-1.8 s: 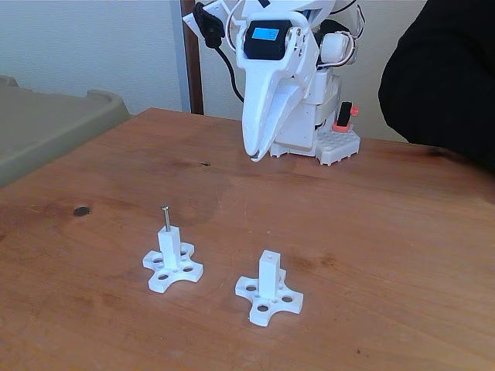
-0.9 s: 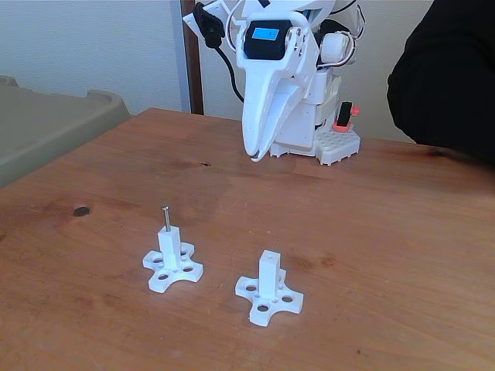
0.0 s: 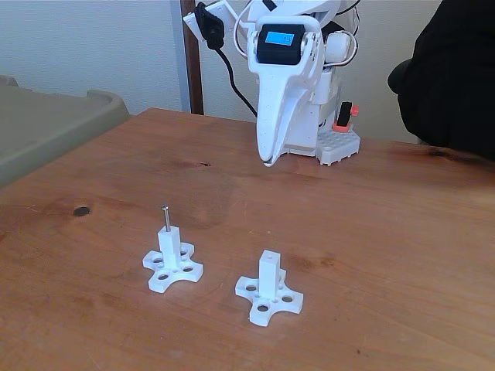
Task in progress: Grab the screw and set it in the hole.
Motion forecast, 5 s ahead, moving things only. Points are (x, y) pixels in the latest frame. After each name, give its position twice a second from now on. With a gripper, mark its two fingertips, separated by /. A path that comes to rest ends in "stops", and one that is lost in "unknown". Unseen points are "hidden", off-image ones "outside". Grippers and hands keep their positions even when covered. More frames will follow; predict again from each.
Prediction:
gripper: (268, 164)/(267, 163) (265, 167)/(265, 167) (253, 150)/(253, 150) (244, 106)/(244, 106) (228, 126)/(221, 127) (199, 141)/(190, 143) (176, 154)/(159, 159) (169, 186)/(152, 194) (165, 188)/(148, 196) (163, 191)/(146, 200) (168, 195)/(151, 203)

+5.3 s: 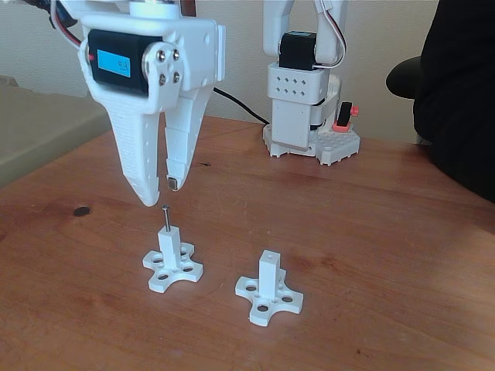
gripper: (168, 195)/(151, 203) (173, 202)/(156, 212) (172, 210)/(155, 220) (171, 214)/(155, 225) (175, 220)/(159, 232) (177, 221)/(163, 231) (174, 220)/(161, 230) (171, 223)/(161, 229) (170, 227)/(163, 231) (165, 227)/(160, 231) (164, 226)/(163, 228)

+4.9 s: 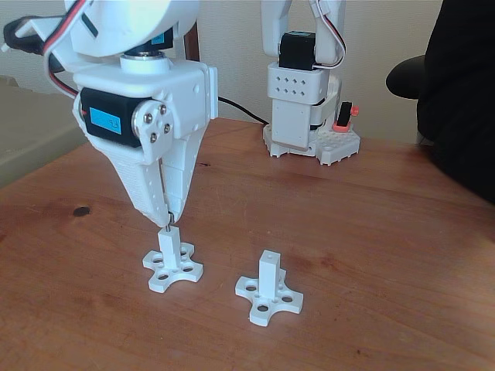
silver screw: (167, 220) (163, 213) (204, 199) (267, 212) (268, 224) (272, 229) (274, 237) (273, 240) (272, 243) stops
gripper: (165, 227)/(163, 228) (161, 219)/(159, 220) (205, 204)/(204, 205) (268, 216)/(267, 217) (270, 228)/(270, 229) (275, 233)/(274, 234) (276, 240)/(276, 241) (277, 243)/(276, 244) (275, 249)/(274, 250) (269, 251)/(268, 252) (269, 251)/(268, 252)

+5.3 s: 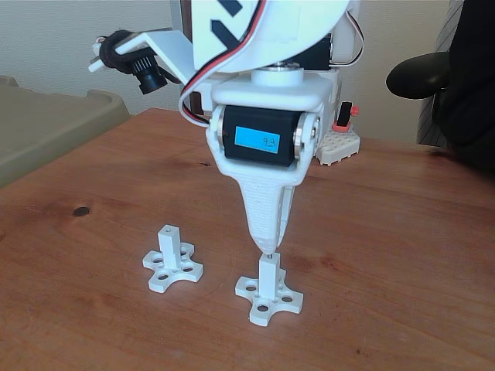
gripper: (269, 251)/(268, 252) (270, 249)/(269, 250) (276, 248)/(275, 251) (277, 248)/(273, 256) (277, 248)/(269, 262) (249, 243)/(236, 258) (229, 196)/(222, 200) (247, 165)/(247, 165) (261, 164)/(261, 164) (263, 169)/(263, 169) (258, 161)/(258, 161)

